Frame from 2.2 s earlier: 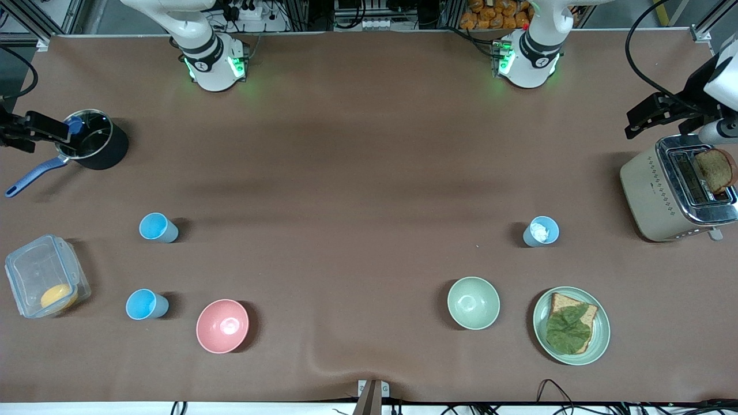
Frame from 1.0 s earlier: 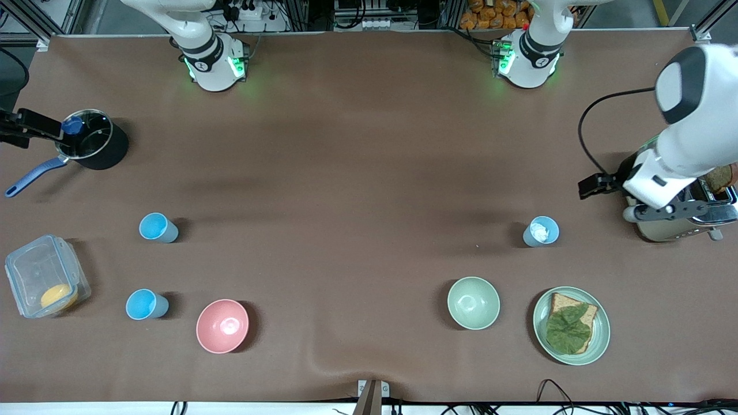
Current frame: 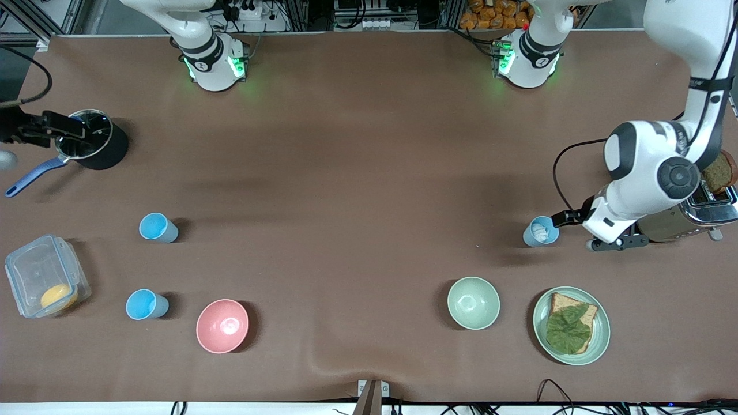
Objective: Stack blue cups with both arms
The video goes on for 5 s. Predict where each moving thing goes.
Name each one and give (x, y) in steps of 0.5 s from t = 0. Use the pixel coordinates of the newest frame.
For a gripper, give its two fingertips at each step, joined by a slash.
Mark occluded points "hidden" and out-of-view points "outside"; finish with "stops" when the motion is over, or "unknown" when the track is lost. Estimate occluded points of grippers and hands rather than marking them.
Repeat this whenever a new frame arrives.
blue cup: (158, 227) (158, 227) (158, 227) (158, 227) (160, 224) (163, 221) (160, 221) (168, 213) (209, 195) (276, 182) (326, 182)
pale blue cup with white contents: (541, 232) (533, 231) (524, 231) (515, 230) (465, 215) (399, 197) (364, 196) stops
robot's left gripper: (557, 225)/(589, 221) (551, 226)/(577, 223) (552, 226)/(560, 225) (528, 228)/(529, 228) (482, 215)/(483, 215) (408, 189)/(409, 189) (372, 189)/(373, 188) (364, 197)/(373, 192) (379, 197)/(409, 180) (482, 184)/(519, 167) (545, 192)/(586, 180)
robot's right gripper: (52, 143)/(92, 139) (80, 186)/(117, 185) (104, 210)/(138, 210) (117, 221)/(149, 220) (132, 220)/(160, 220) (147, 221)/(152, 221) (147, 223)/(149, 223) (147, 216)/(150, 216) (184, 197)/(187, 196) (274, 177)/(276, 177) (326, 176)/(328, 177)

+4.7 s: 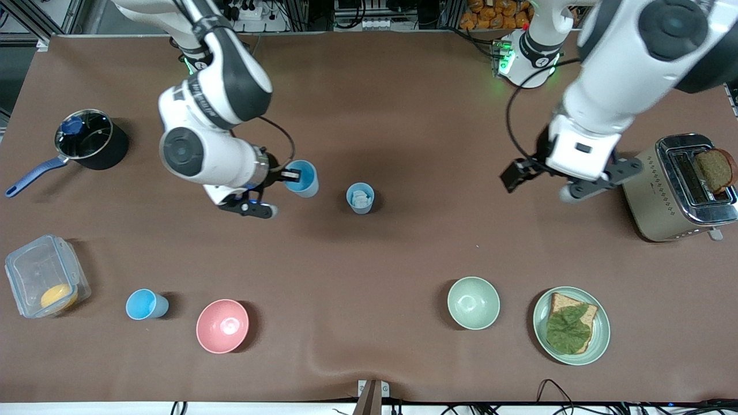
blue cup: (301, 179) (340, 184) (357, 188) (360, 190) stops
robot's left gripper: (510, 189)/(549, 173) (562, 194)/(604, 183) (595, 191)/(639, 183) (601, 187)/(646, 180) (606, 185)/(653, 178) (616, 182)/(665, 177) (616, 182)/(665, 177) (620, 175)/(669, 169) (622, 168)/(672, 162) (630, 161)/(681, 154) (631, 161)/(683, 154)
robot's right gripper: (291, 175)/(293, 176) (336, 177)/(339, 178) (344, 184)/(346, 185) (350, 184)/(351, 184) (348, 183)/(355, 185) (321, 181)/(351, 190) (229, 189)/(265, 188) (124, 186)/(163, 180) (75, 152)/(121, 146) (58, 143)/(106, 139) (49, 143)/(97, 140)

